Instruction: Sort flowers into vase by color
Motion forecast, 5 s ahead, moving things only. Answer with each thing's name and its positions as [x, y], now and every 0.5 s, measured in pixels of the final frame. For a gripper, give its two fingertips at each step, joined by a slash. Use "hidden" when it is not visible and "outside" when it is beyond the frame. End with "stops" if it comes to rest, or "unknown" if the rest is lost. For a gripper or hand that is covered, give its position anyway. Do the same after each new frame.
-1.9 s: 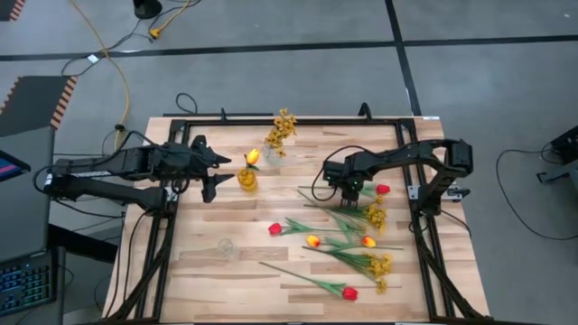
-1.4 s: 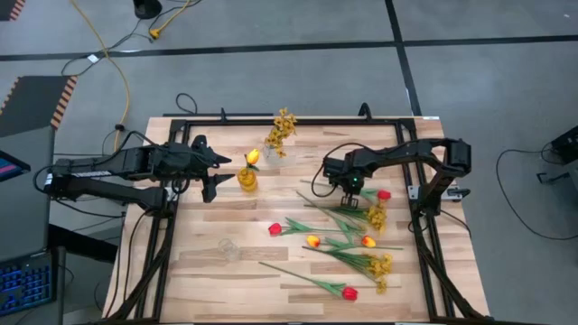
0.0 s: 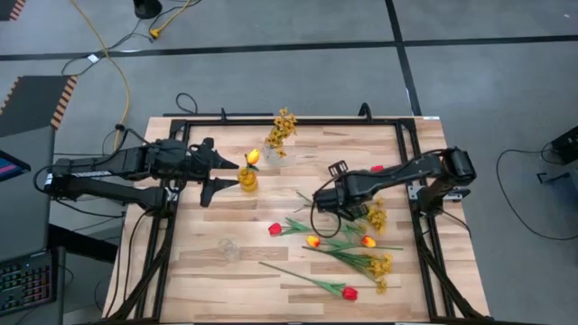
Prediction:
red tulip: [350, 183] [336, 169] [320, 166] [312, 169] [308, 171] [308, 174] [307, 180] [306, 180] [306, 180] [310, 182] [314, 183]
robot's left gripper: [239, 168]/[239, 181] [250, 177]/[251, 189] [270, 185]/[271, 198] [279, 185]/[280, 197] [279, 187]/[280, 199] [275, 200]/[276, 213] [278, 201]/[280, 215] [286, 200]/[290, 213] [286, 200]/[289, 207] [287, 203]/[287, 203] [286, 200]/[286, 200]
robot's right gripper: [347, 186]/[347, 186] [331, 174]/[331, 174] [312, 172]/[312, 172] [301, 178]/[301, 178] [300, 178]/[299, 178] [299, 183]/[299, 183] [299, 189]/[299, 189] stops

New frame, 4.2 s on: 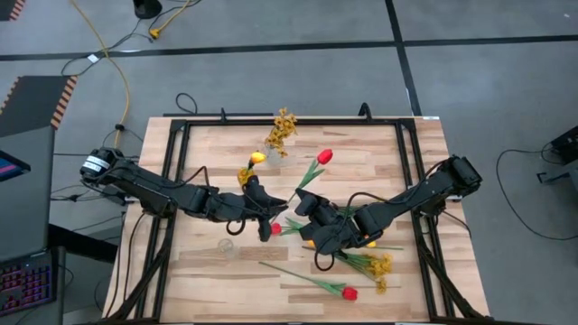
red tulip: [307, 180] [312, 183] [315, 183] [289, 178] [263, 172] [249, 183] [248, 197] [250, 210] [251, 220] stops
robot's left gripper: [287, 202]/[288, 205] [287, 202]/[287, 202] [284, 197]/[284, 197] [270, 188]/[270, 188] [238, 186]/[238, 186] [233, 204]/[233, 204] [231, 218]/[231, 218] [239, 230]/[239, 230] stops
robot's right gripper: [298, 189]/[297, 189] [298, 191]/[296, 189] [300, 196]/[298, 192] [303, 201]/[302, 196] [332, 176]/[335, 168] [336, 170]/[339, 162] [332, 170]/[336, 162] [331, 170]/[335, 162] [306, 188]/[309, 180] [277, 206]/[278, 197] [263, 218]/[262, 209]

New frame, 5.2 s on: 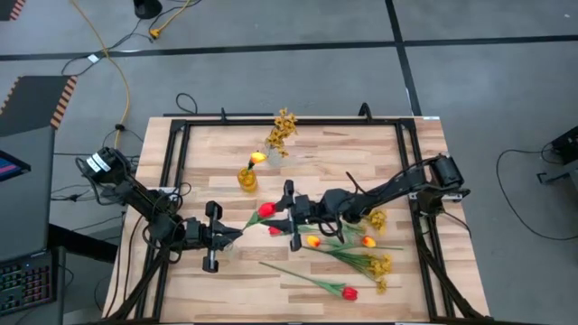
red tulip: [254, 219] [254, 219] [254, 219] [254, 220] [255, 221] [250, 223] [246, 224] [245, 225] [245, 225] [247, 230] [248, 231]
clear glass vase: [228, 249] [228, 249] [228, 249] [228, 249] [228, 249] [229, 249] [230, 247] [234, 245] [239, 243] stops
robot's left gripper: [242, 233]/[242, 233] [242, 233]/[242, 233] [242, 233]/[242, 233] [243, 233]/[243, 233] [243, 234]/[243, 234] [243, 232]/[243, 236] [231, 218]/[232, 232] [220, 215]/[222, 229] stops
robot's right gripper: [260, 221]/[259, 211] [255, 220]/[254, 210] [255, 228]/[254, 218] [241, 233]/[240, 222] [241, 228]/[240, 224] [238, 229]/[238, 227] [236, 228]/[235, 227] [235, 229]/[235, 227] [236, 230]/[236, 228] [238, 236]/[237, 227] [243, 236]/[242, 222]

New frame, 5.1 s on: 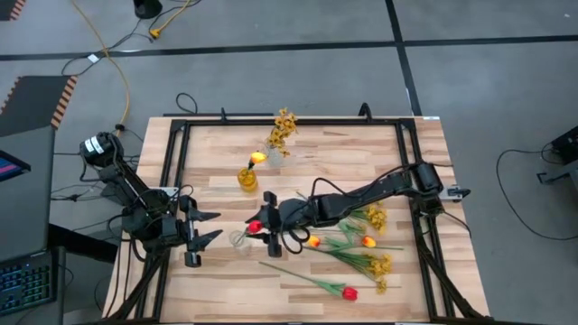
red tulip: [297, 228] [297, 228] [297, 228] [297, 228] [296, 227] [295, 227] [295, 227] [295, 227] [295, 225] [296, 223] [301, 205]
robot's right gripper: [246, 235]/[245, 222] [275, 230]/[274, 217] [281, 230]/[280, 218] [283, 231]/[282, 220] [283, 230]/[283, 223] [280, 225]/[280, 225] [284, 223]/[284, 221] [283, 226]/[283, 217] [285, 226]/[284, 221] [285, 222]/[285, 222] [289, 204]/[289, 204]

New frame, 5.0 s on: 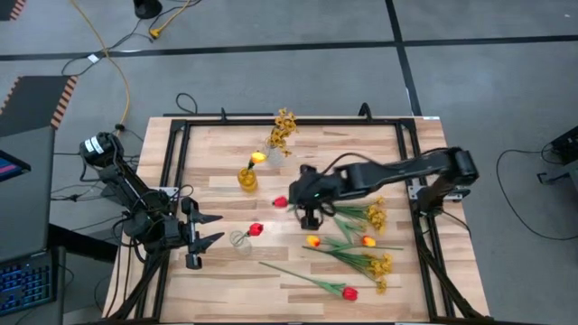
red tulip: [248, 234] [248, 234] [248, 234] [248, 234] [248, 234] [248, 234] [248, 234] [248, 234] [248, 236] [244, 240] [240, 244]
red tulip: [301, 205] [307, 195] [306, 193] [293, 193] [279, 192] [273, 200] [254, 211] [244, 213] [238, 217] [235, 222] [233, 224]
robot's right gripper: [289, 204]/[289, 204] [299, 187]/[299, 187] [301, 187]/[301, 186] [282, 186]/[282, 185] [274, 189]/[274, 188] [272, 199]/[272, 198] [253, 211]/[253, 210] [242, 211]/[241, 210] [232, 217]/[231, 214] [229, 220]/[227, 216] [228, 224]/[223, 209]

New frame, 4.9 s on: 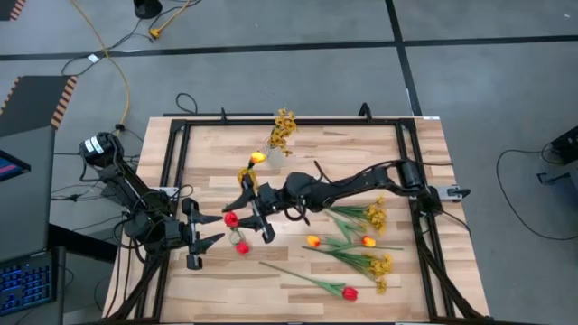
red tulip: [233, 225] [234, 221] [236, 218] [238, 214] stops
bunch of small yellow flowers: [361, 214] [361, 214] [361, 214] [361, 214] [361, 214] [361, 214] [362, 214] [363, 213] [365, 210] [374, 195] [373, 182]
robot's left gripper: [223, 219]/[225, 234] [223, 219]/[225, 233] [223, 219]/[225, 233] [223, 219]/[225, 233] [223, 219]/[225, 233] [223, 218]/[225, 233] [226, 212]/[228, 226] [226, 212]/[229, 226] [225, 211]/[228, 225] [220, 196]/[224, 209] [208, 173]/[212, 184]
robot's right gripper: [228, 224]/[223, 210] [232, 225]/[228, 210] [240, 224]/[236, 210] [259, 222]/[256, 208] [309, 216]/[308, 203] [334, 215]/[334, 204] [347, 214]/[349, 203] [353, 215]/[354, 206] [359, 210]/[359, 209] [366, 195]/[366, 194] [360, 171]/[360, 170]

